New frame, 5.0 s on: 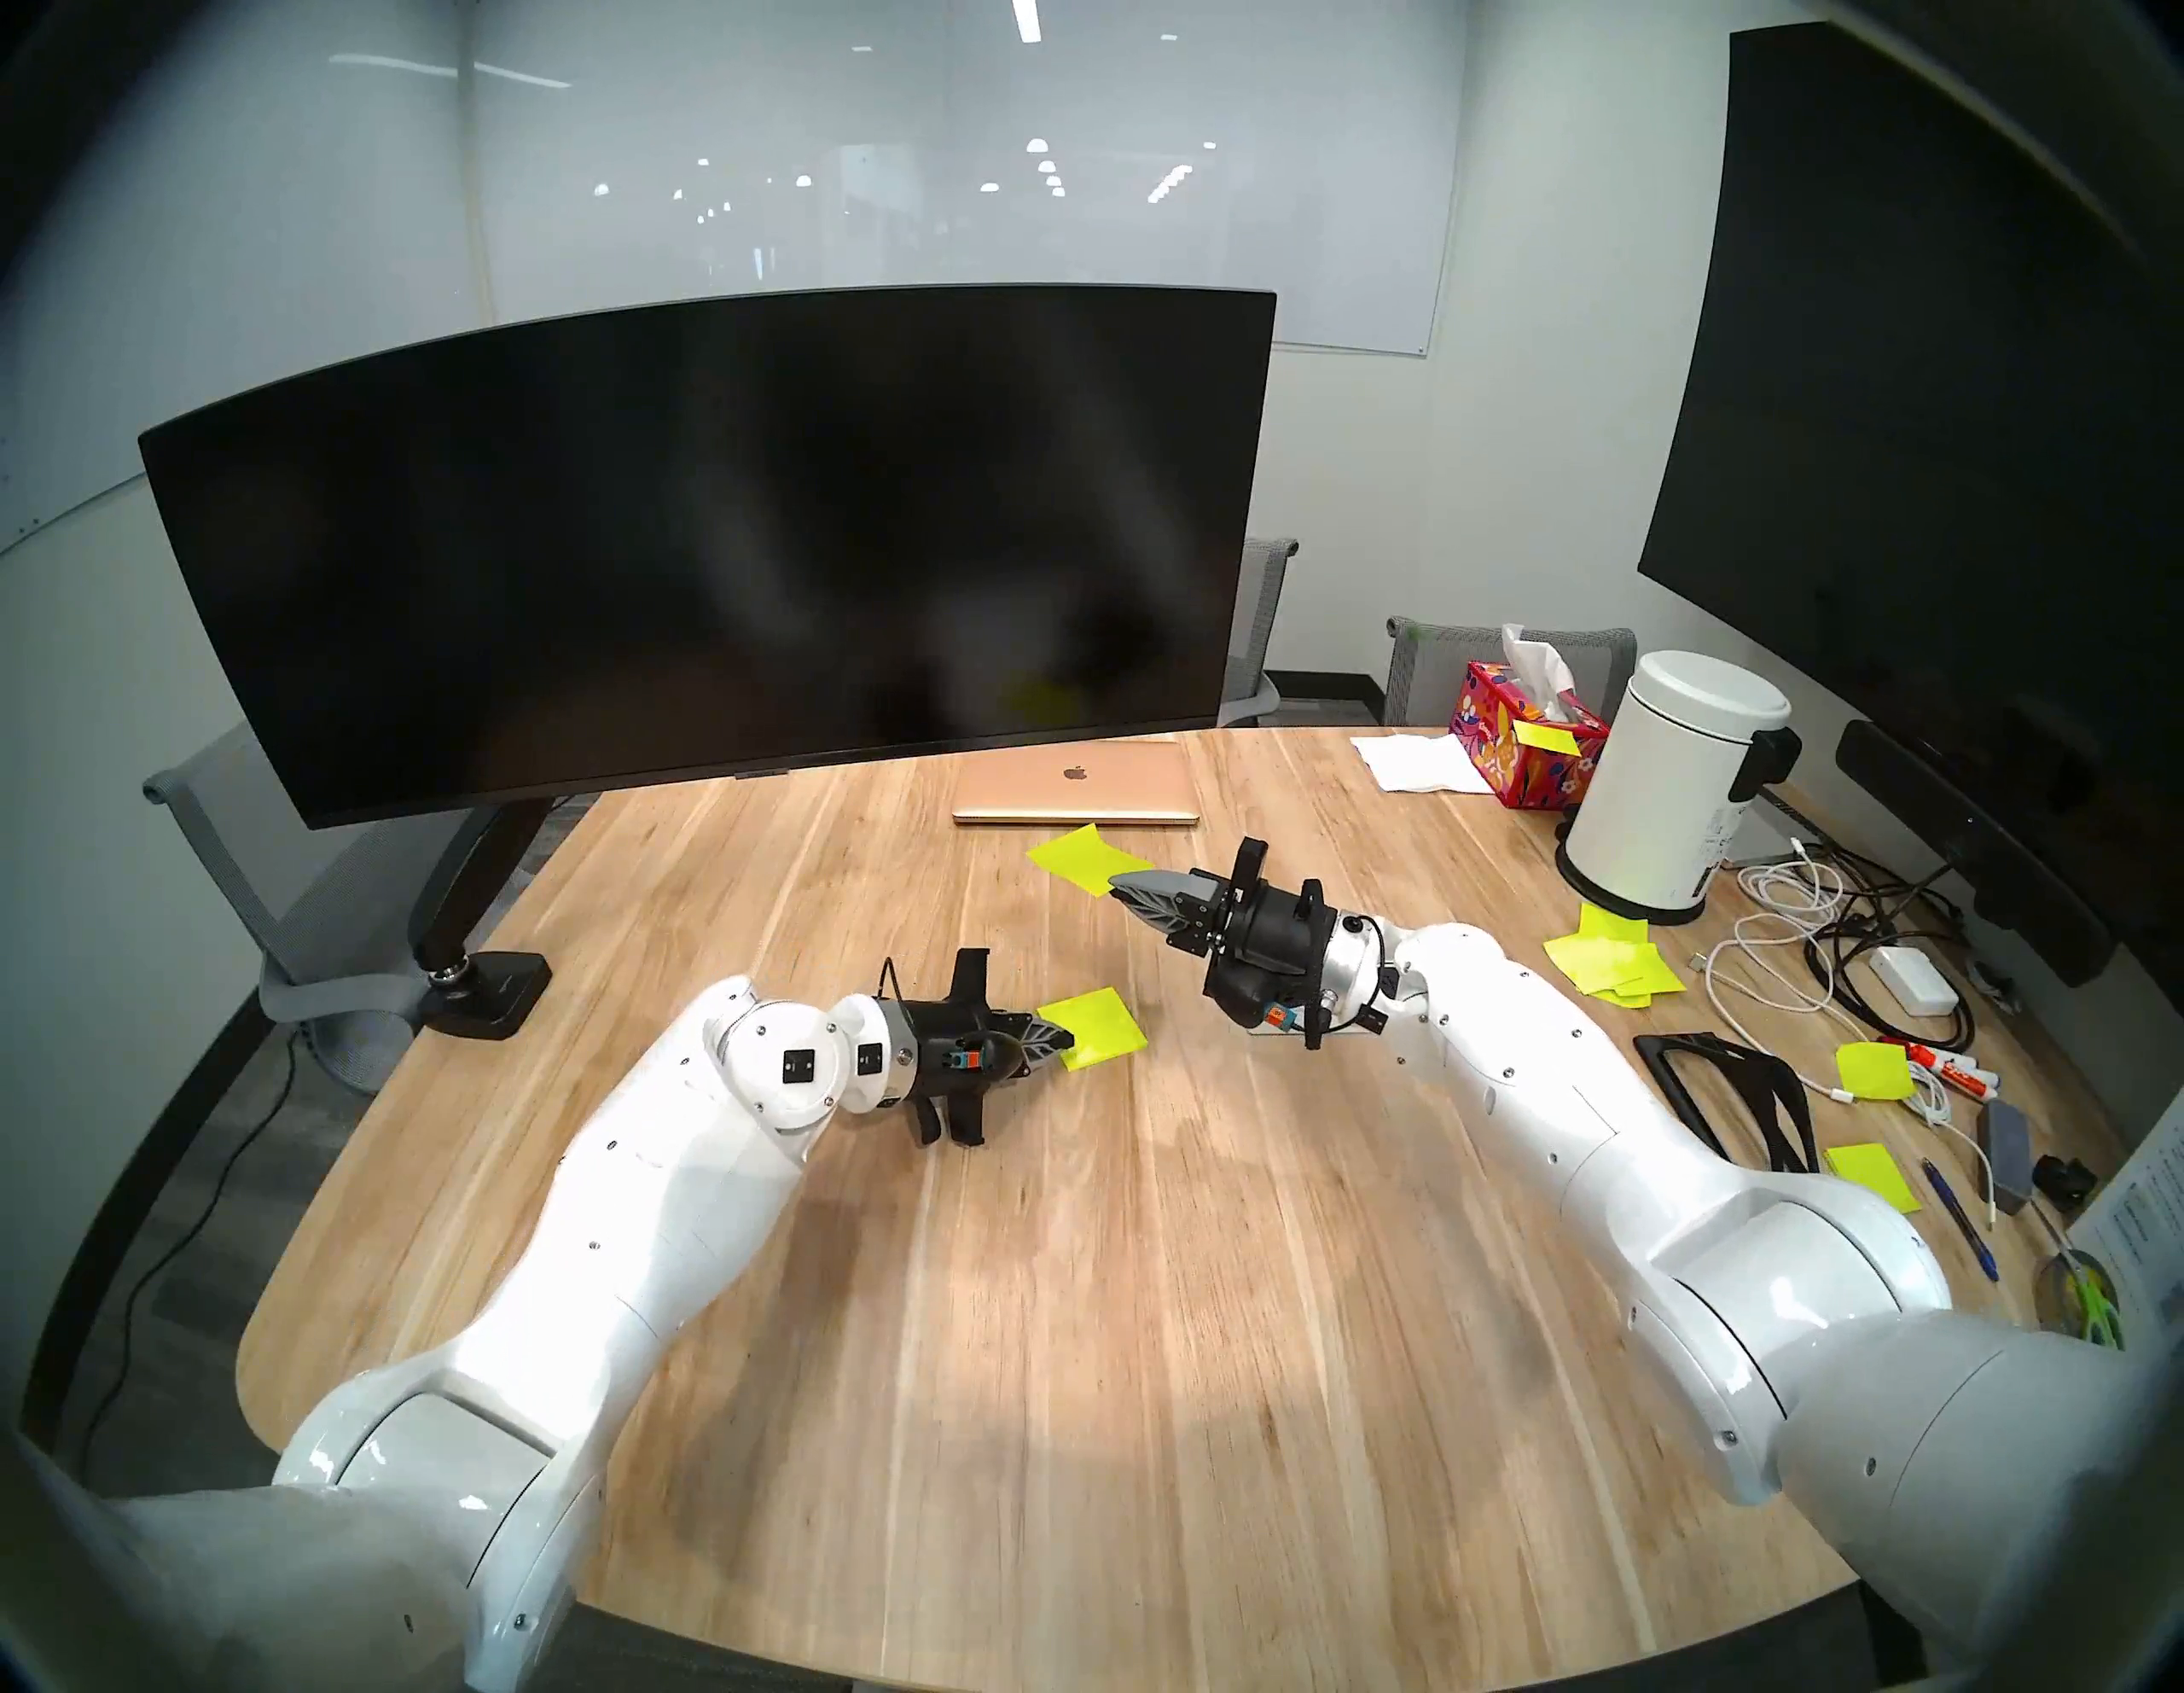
yellow sticky note: (1092, 860) (1113, 860) (1132, 860) (1151, 860) (1194, 857) (1246, 840) (1246, 816) (1282, 804) (1282, 786) (1285, 770) (1294, 752)
robot's left gripper: (1067, 1036)/(1067, 1039) (1056, 959)/(1057, 962) (1033, 944)/(1035, 947) (948, 875)/(1014, 968) (922, 887)/(991, 978) stops
robot's right gripper: (1117, 880)/(1117, 883) (1148, 880)/(1148, 882) (1160, 879)/(1160, 881) (1176, 878)/(1175, 880) (1226, 873)/(1225, 876) (1293, 858)/(1292, 861) (1273, 833)/(1272, 836) (1314, 824)/(1313, 826) (1307, 807)/(1306, 809) (1312, 806)/(1311, 808) (1311, 778)/(1310, 780)

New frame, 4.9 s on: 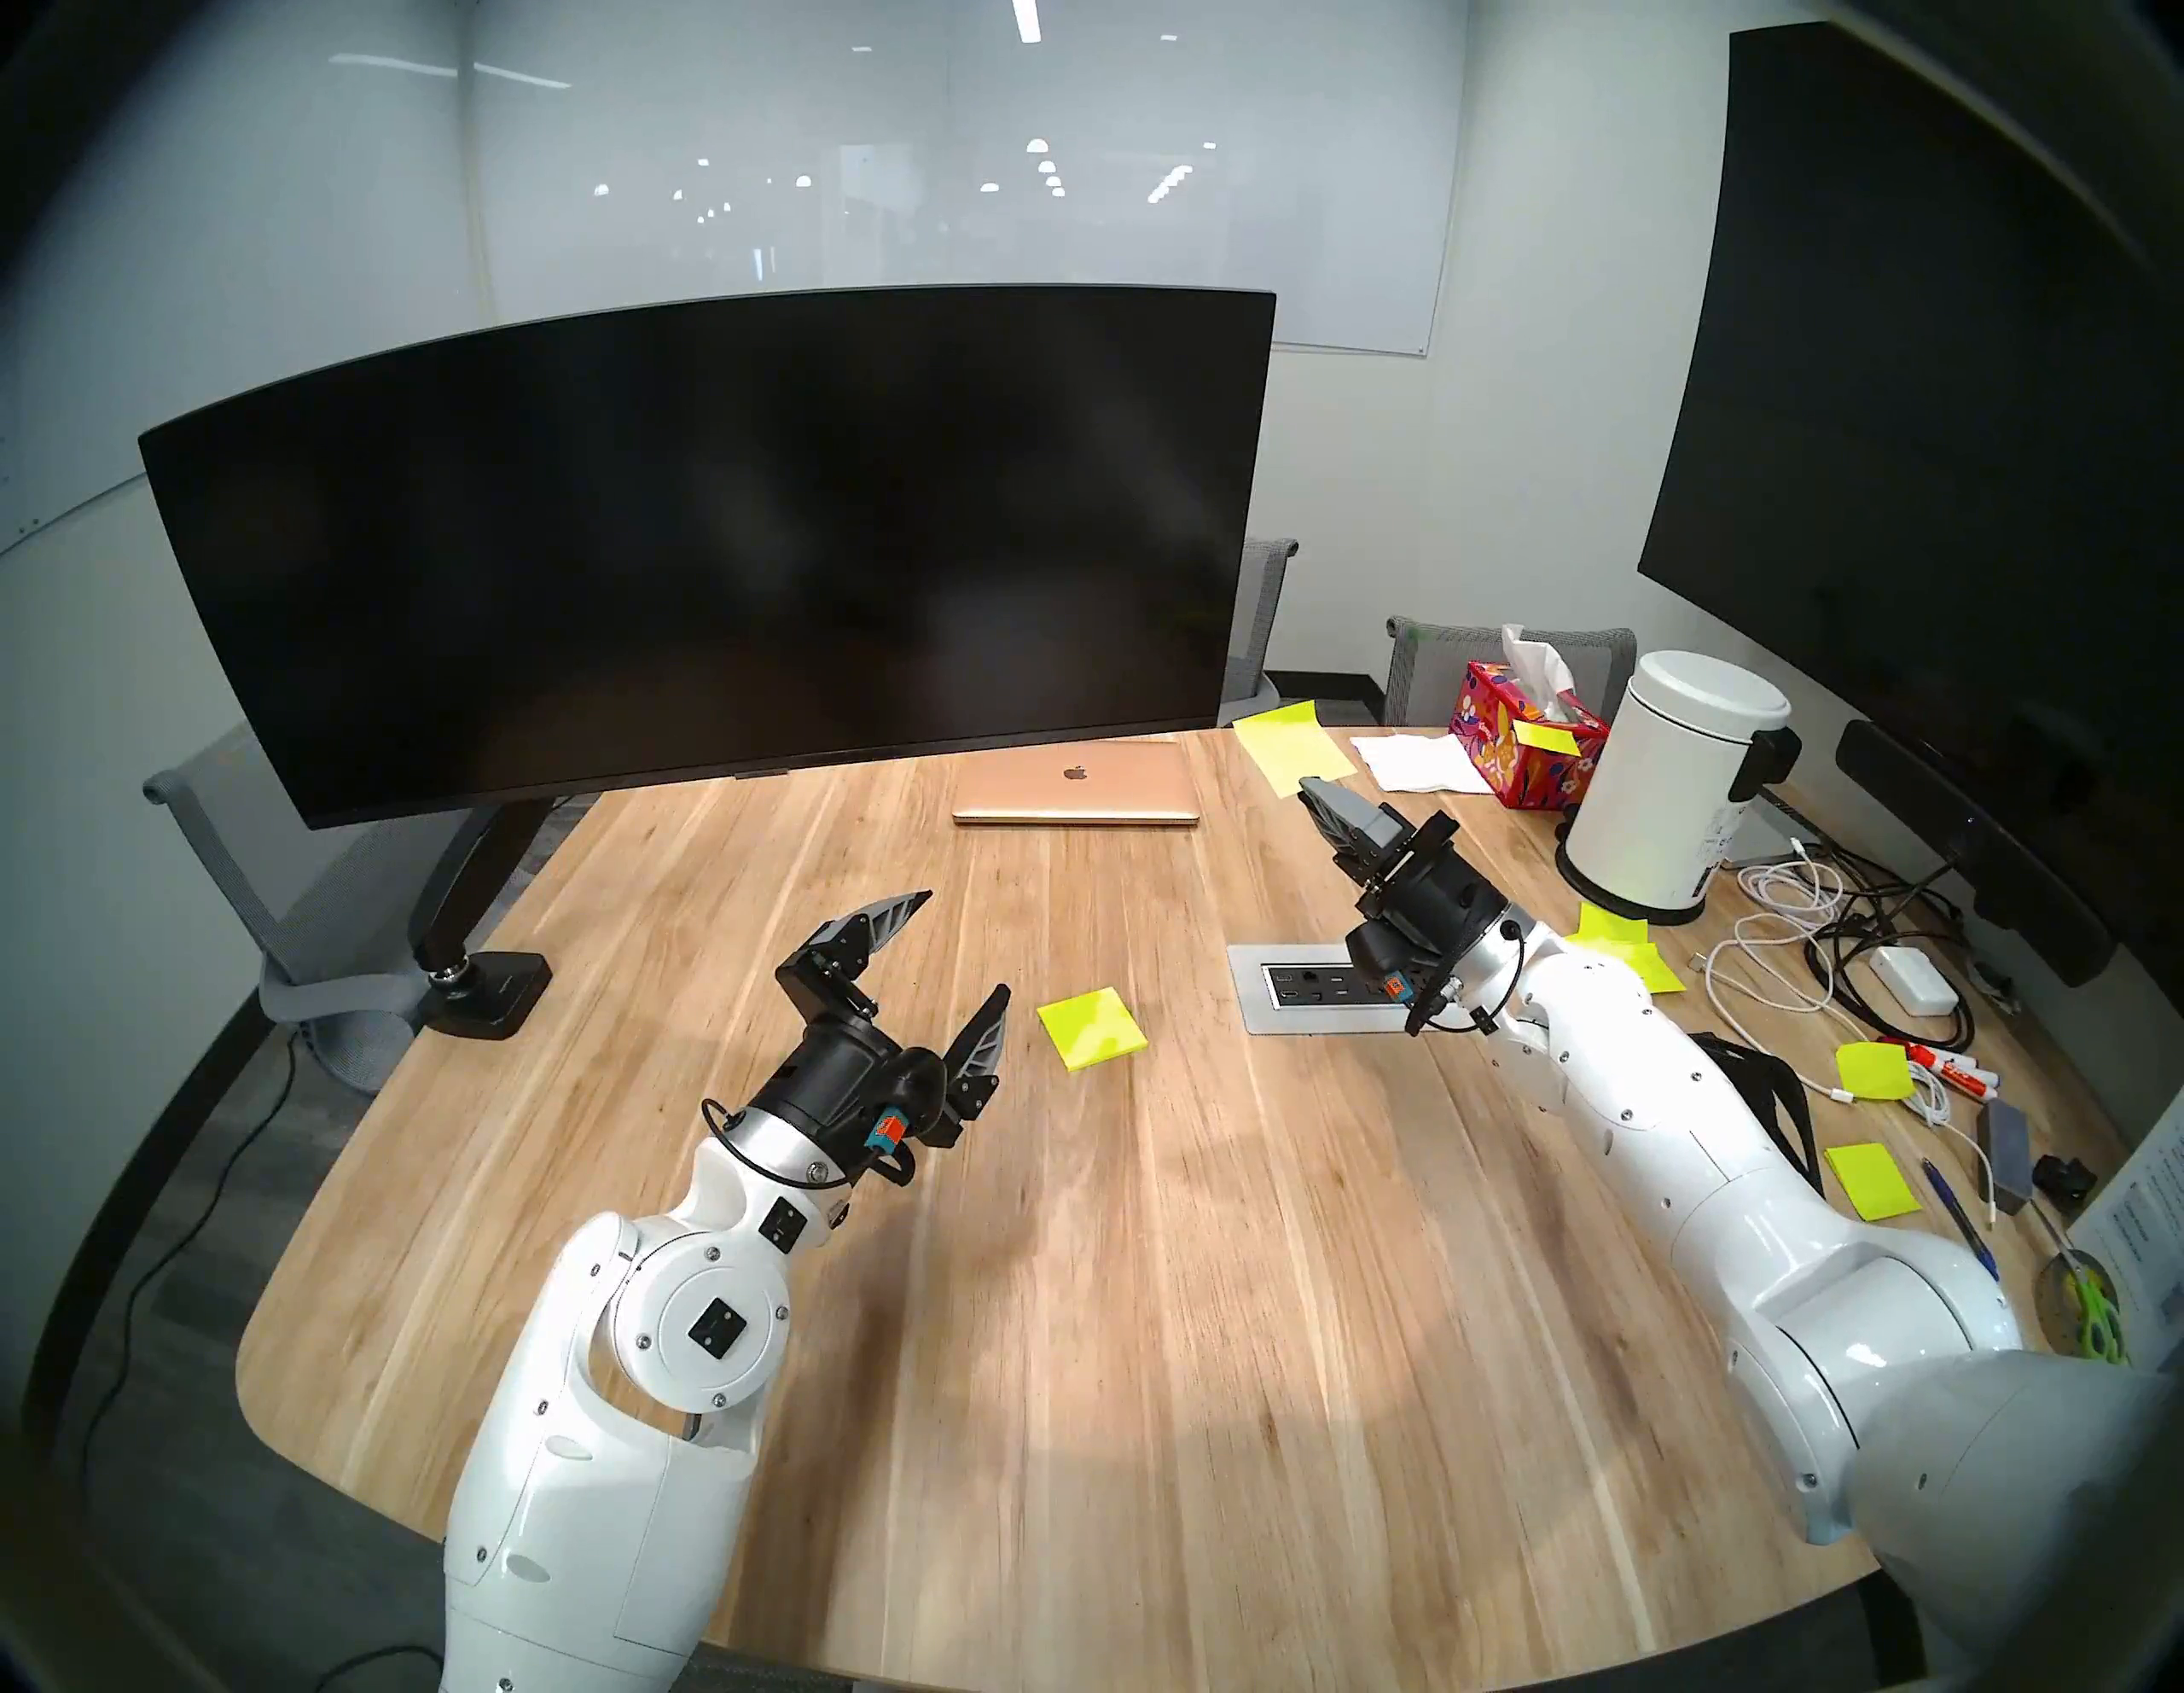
yellow sticky note: (1293, 751) (1298, 756) (1298, 762) (1299, 760) (1310, 751) (1314, 747) (1311, 736) (1316, 726) (1323, 718) (1329, 717) (1353, 686)

